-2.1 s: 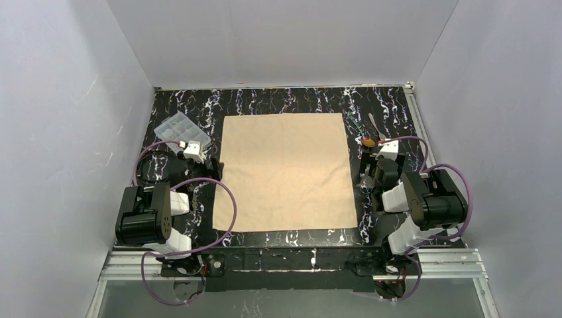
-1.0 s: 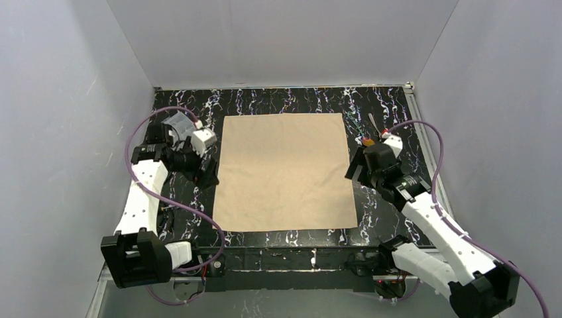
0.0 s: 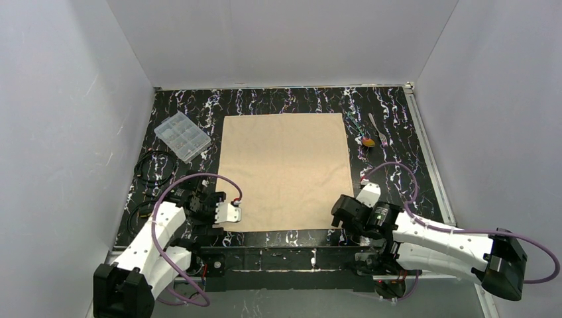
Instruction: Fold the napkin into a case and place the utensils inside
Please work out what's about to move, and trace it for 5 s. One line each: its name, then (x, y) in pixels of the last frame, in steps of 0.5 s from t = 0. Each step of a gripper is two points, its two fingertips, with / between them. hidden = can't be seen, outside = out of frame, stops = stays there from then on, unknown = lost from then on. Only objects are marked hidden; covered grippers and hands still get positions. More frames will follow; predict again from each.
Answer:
beige cloth napkin: (284, 172) (284, 172) (284, 172) (284, 172) (284, 172) (284, 172) (284, 172) (284, 172) (284, 171) (284, 164) (284, 157)
left gripper: (210, 236)/(223, 228) (212, 233)/(223, 226) (212, 230)/(222, 226) (212, 232)/(220, 228) (212, 235)/(219, 231) (214, 231)/(219, 229) (218, 228)/(220, 226) (220, 221)/(222, 219) (222, 207)/(224, 205) (218, 196)/(221, 194) (219, 179)/(221, 176)
right gripper: (334, 226)/(353, 237) (334, 226)/(352, 237) (336, 227)/(350, 237) (339, 225)/(349, 234) (340, 224)/(348, 231) (343, 224)/(349, 229) (347, 225)/(350, 228) (349, 223)/(352, 225) (347, 213)/(350, 216) (349, 191)/(352, 193) (345, 171)/(348, 174)

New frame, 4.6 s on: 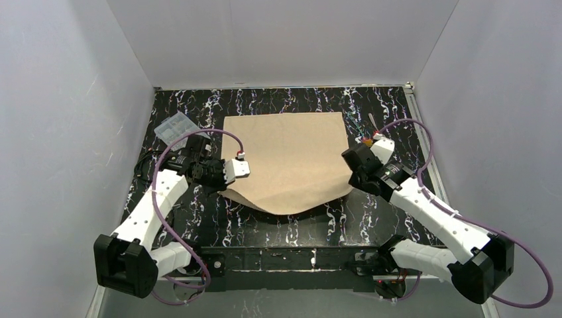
beige cloth napkin: (284, 162) (284, 156) (284, 149) (284, 145) (284, 142) stops
left gripper: (217, 191)/(220, 190) (220, 174)/(222, 171) (219, 154)/(221, 151) (220, 140)/(222, 137) (220, 131)/(223, 129) (220, 129)/(222, 126) (219, 127)/(222, 124) (219, 129)/(226, 122) (223, 138)/(239, 124) (225, 151)/(244, 132) (222, 157)/(236, 135)
right gripper: (350, 184)/(353, 186) (343, 166)/(346, 169) (341, 144)/(345, 146) (337, 130)/(341, 133) (335, 121)/(338, 124) (333, 116)/(337, 118) (331, 112)/(335, 114) (330, 109)/(340, 115) (334, 124)/(350, 132) (342, 142)/(358, 151) (344, 145)/(358, 153)

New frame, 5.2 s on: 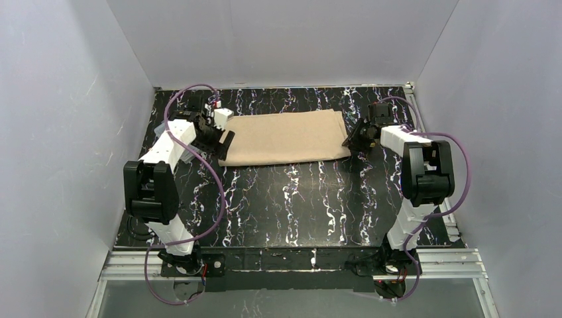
beige cloth napkin: (284, 138) (286, 139) (290, 142) (291, 142) (292, 142) (292, 142) (292, 142) (292, 143) (291, 154) (291, 171) (290, 171)
left gripper: (220, 159)/(232, 135) (221, 162)/(228, 137) (224, 164)/(229, 140) (225, 164)/(231, 141) (227, 164)/(233, 141) (229, 163)/(232, 145) (228, 163)/(230, 154) (227, 164)/(230, 158) (224, 176)/(227, 172) (221, 191)/(225, 186) (221, 177)/(228, 174)
right gripper: (343, 146)/(357, 154) (349, 151)/(355, 155) (353, 164)/(358, 169) (358, 139)/(369, 150) (340, 141)/(359, 148) (348, 150)/(362, 155) (351, 159)/(360, 165) (353, 165)/(358, 169) (355, 177)/(359, 180) (356, 192)/(362, 195) (351, 175)/(360, 177)

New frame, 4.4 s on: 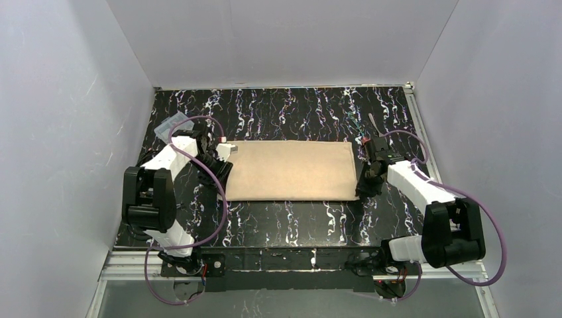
left gripper: (220, 193)/(225, 188) (221, 179)/(228, 175) (222, 164)/(230, 162) (223, 152)/(232, 152) (223, 150)/(231, 150) (224, 150)/(230, 150) (225, 150)/(232, 149) (226, 149)/(232, 148) (227, 147)/(233, 147) (229, 146)/(235, 146) (233, 152)/(243, 157)
right gripper: (357, 194)/(363, 197) (352, 177)/(360, 180) (347, 160)/(358, 163) (343, 146)/(355, 148) (345, 148)/(355, 148) (346, 148)/(354, 148) (348, 146)/(353, 148) stops

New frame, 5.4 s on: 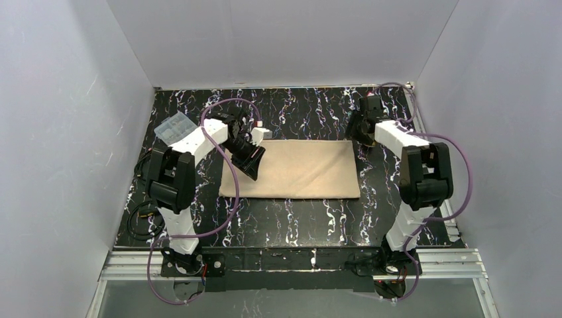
left gripper: (246, 173)/(256, 180) (256, 180)/(264, 186) (258, 179)/(264, 185) (270, 176)/(278, 182) (280, 182)/(289, 188) (282, 191)/(290, 197) (269, 193)/(276, 198) (253, 193)/(262, 198) (240, 192)/(248, 196) (226, 189)/(234, 194) (214, 185)/(221, 190)
right gripper: (346, 138)/(358, 144) (327, 162)/(340, 166) (319, 176)/(329, 179) (318, 179)/(327, 183) stops

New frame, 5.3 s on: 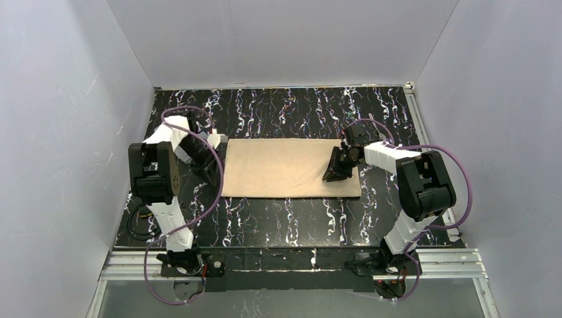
left gripper: (208, 181)/(215, 185) (233, 180)/(240, 185) (228, 186)/(234, 191) (226, 188)/(232, 192) (226, 188)/(232, 192) (224, 187)/(230, 192) (222, 186)/(229, 191) (225, 180)/(233, 186) (228, 173)/(236, 180) (222, 179)/(227, 184) (225, 183)/(229, 187)
right gripper: (323, 179)/(329, 182) (322, 178)/(330, 181) (302, 186)/(310, 188) (293, 197)/(300, 198) (307, 203)/(314, 204) (330, 202)/(337, 204) (353, 200)/(360, 202) (354, 199)/(365, 204) (348, 197)/(363, 206) (352, 194)/(361, 200) (357, 186)/(362, 190)

